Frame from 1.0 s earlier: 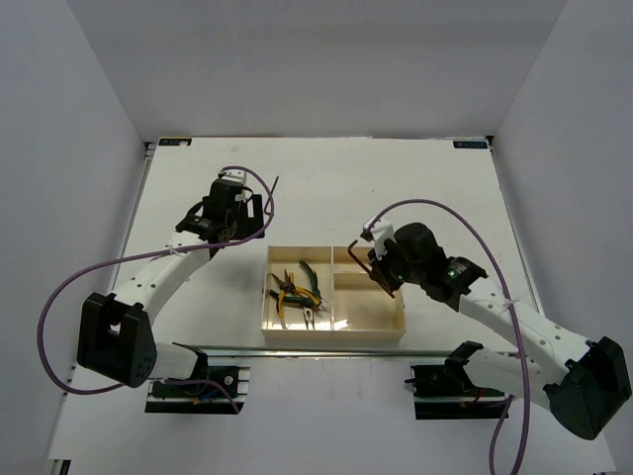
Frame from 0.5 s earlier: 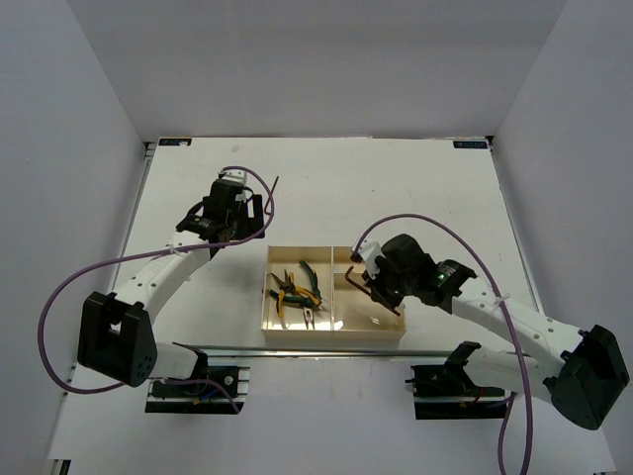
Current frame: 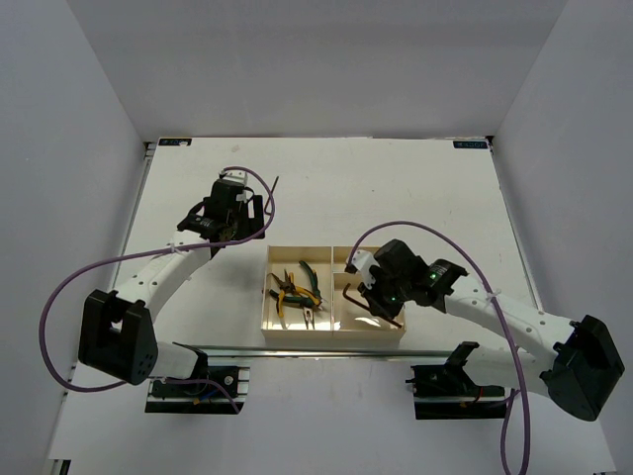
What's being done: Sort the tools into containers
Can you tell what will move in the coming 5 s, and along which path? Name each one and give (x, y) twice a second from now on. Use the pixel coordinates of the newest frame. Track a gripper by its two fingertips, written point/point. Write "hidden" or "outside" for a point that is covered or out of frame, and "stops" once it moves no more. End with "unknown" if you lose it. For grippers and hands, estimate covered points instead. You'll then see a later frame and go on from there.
thin brown hex key: (271, 197) (271, 197) (271, 197) (271, 197) (271, 197) (271, 197) (270, 197) (269, 195) (277, 180) (304, 195) (341, 240)
robot's left gripper: (228, 229)/(259, 228) (229, 230)/(260, 230) (237, 228)/(266, 229) (259, 200)/(284, 203) (256, 191)/(277, 194) (258, 194)/(275, 197) (269, 198)/(269, 198) (268, 202)/(268, 202) (272, 170)/(272, 170) (303, 191)/(303, 191) (339, 236)/(339, 236)
robot's right gripper: (371, 312)/(372, 311) (370, 313)/(377, 301) (370, 280)/(385, 266) (374, 268)/(398, 257) (374, 265)/(399, 254) (375, 268)/(400, 258) (376, 268)/(401, 258) (378, 267)/(404, 257) (381, 267)/(409, 258) (386, 265)/(415, 257) (395, 263)/(427, 256)

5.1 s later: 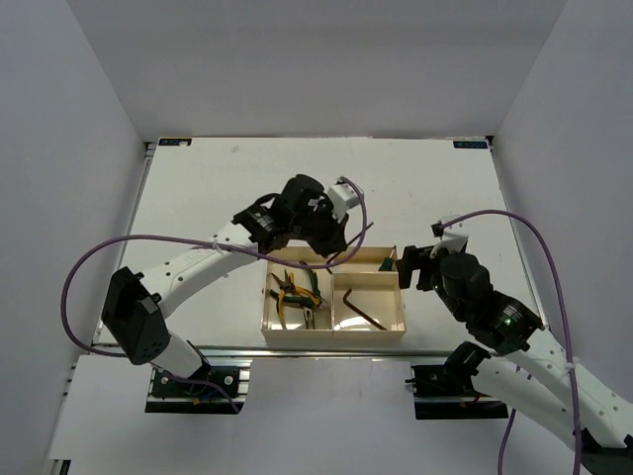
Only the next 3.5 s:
thin brown hex key: (347, 248) (359, 280) (355, 298) (354, 307) stops
robot's left gripper: (347, 248)/(347, 248) (358, 282)/(358, 282) (356, 294)/(358, 296) (340, 277)/(360, 295) (259, 227)/(295, 236) (200, 254)/(237, 254) stops
robot's right gripper: (397, 260)/(429, 255) (407, 260)/(441, 255) (409, 261)/(443, 256) (410, 261)/(444, 256) (413, 260)/(447, 255) (415, 263)/(449, 260) stops

